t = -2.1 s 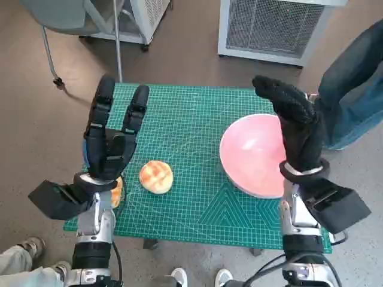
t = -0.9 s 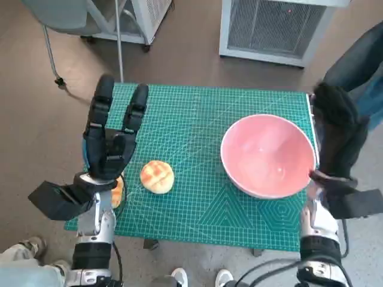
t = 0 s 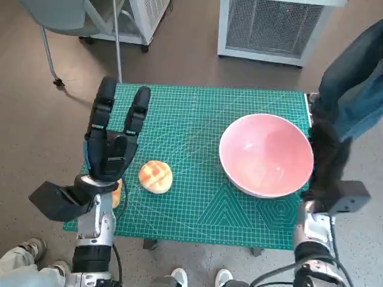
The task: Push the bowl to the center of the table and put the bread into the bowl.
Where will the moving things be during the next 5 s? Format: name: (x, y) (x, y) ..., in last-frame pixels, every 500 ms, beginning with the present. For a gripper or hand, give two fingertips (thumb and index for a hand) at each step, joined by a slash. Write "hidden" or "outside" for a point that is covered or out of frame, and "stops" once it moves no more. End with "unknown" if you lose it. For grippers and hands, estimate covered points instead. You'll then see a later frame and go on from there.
pink bowl: (266, 156) (251, 151) (235, 145) (223, 144) (212, 145) stops
left gripper: (145, 88)/(109, 79) (141, 88)/(106, 78) (136, 90)/(100, 80) (133, 90)/(96, 81) (133, 91)/(97, 82) (134, 89)/(100, 79) (129, 105)/(104, 83) (104, 161)/(108, 104) (83, 180)/(103, 130) (81, 190)/(115, 152) (88, 189)/(127, 166)
right gloved robot hand: (349, 139)/(317, 120) (327, 126)/(302, 114) (315, 112)/(290, 102) (300, 104)/(275, 96) (287, 99)/(262, 94) (291, 100)/(253, 84) (297, 107)/(246, 80) (304, 128)/(243, 90) (301, 131)/(239, 94) (300, 130)/(237, 94) (299, 129)/(236, 95)

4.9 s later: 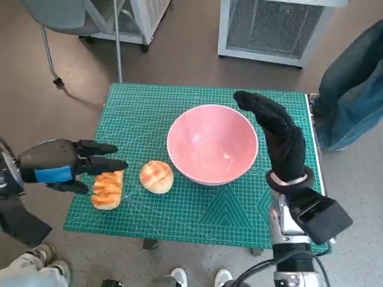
long ridged bread: (107, 185) (107, 185) (107, 185) (110, 187) (112, 188) (111, 187) (111, 188) (111, 194) (108, 205) stops
left gripper: (87, 190)/(126, 165) (94, 181)/(130, 169) (95, 185)/(132, 176) (101, 187)/(131, 180) (104, 188)/(132, 180) (104, 187)/(131, 178) (103, 188)/(130, 172) (101, 193)/(130, 170) (85, 202)/(126, 169) (75, 198)/(121, 161) (72, 199)/(120, 160)

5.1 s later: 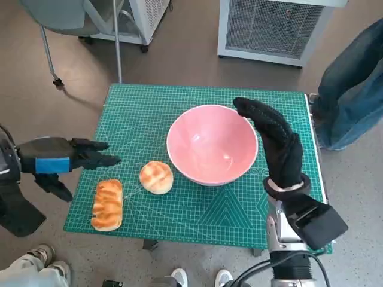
long ridged bread: (108, 205) (108, 205) (111, 203) (114, 204) (117, 209) (116, 222) (106, 227) (115, 187) (164, 125) (200, 124) (213, 130)
left gripper: (71, 200)/(120, 160) (65, 213)/(116, 178) (86, 208)/(127, 182) (99, 207)/(136, 186) (104, 209)/(143, 195) (103, 220)/(138, 218) (96, 218)/(129, 223) (105, 178)/(139, 182) (152, 120)/(188, 115) (186, 118)/(225, 113) (199, 125)/(236, 115)
right gloved robot hand: (296, 135)/(235, 101) (295, 135)/(234, 101) (297, 136)/(236, 101) (297, 138)/(236, 103) (296, 140)/(236, 105) (297, 141)/(237, 106) (298, 141)/(238, 106) (300, 139)/(240, 106) (306, 138)/(246, 106) (313, 138)/(250, 104) (318, 139)/(253, 103)

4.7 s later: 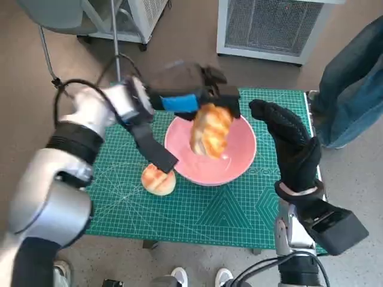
long ridged bread: (213, 127) (212, 132) (215, 143) (212, 154) (205, 159) stops
round bread bun: (160, 179) (160, 179) (160, 179) (160, 179) (160, 179) (160, 179) (160, 179) (160, 179) (161, 177) (164, 170) (153, 170)
left gripper: (199, 120)/(238, 116) (200, 129)/(235, 115) (199, 133)/(232, 95) (185, 137)/(215, 81) (154, 147)/(176, 87) (142, 164)/(153, 106) (150, 175)/(157, 121) (157, 186)/(160, 137) (164, 190)/(165, 147) (171, 184)/(170, 149) (159, 182)/(165, 155)
right gloved robot hand: (315, 138)/(251, 103) (320, 141)/(254, 103) (321, 142)/(254, 104) (322, 142)/(255, 105) (322, 143)/(254, 105) (321, 143)/(254, 105) (321, 142)/(254, 105) (321, 141)/(254, 105) (321, 140)/(254, 106) (320, 142)/(253, 107) (320, 144)/(253, 109)

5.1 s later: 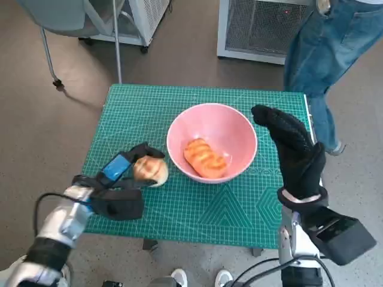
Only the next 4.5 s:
round bread bun: (151, 170) (130, 137) (165, 93) (224, 137) (209, 145) (212, 142) (220, 138) stops
left gripper: (156, 182)/(164, 156) (138, 154)/(140, 122) (169, 117)/(176, 85) (220, 156)/(243, 142) (205, 162)/(233, 144) (199, 162)/(232, 129) (184, 128)/(198, 93) (159, 73)/(138, 51) (148, 68)/(118, 57) (153, 82)/(124, 72)
right gloved robot hand: (320, 144)/(253, 109) (320, 142)/(253, 108) (322, 143)/(255, 109) (325, 142)/(257, 108) (328, 145)/(259, 110) (329, 146)/(260, 111) (332, 139)/(261, 103) (338, 130)/(263, 91) (332, 118)/(260, 78) (318, 114)/(252, 76)

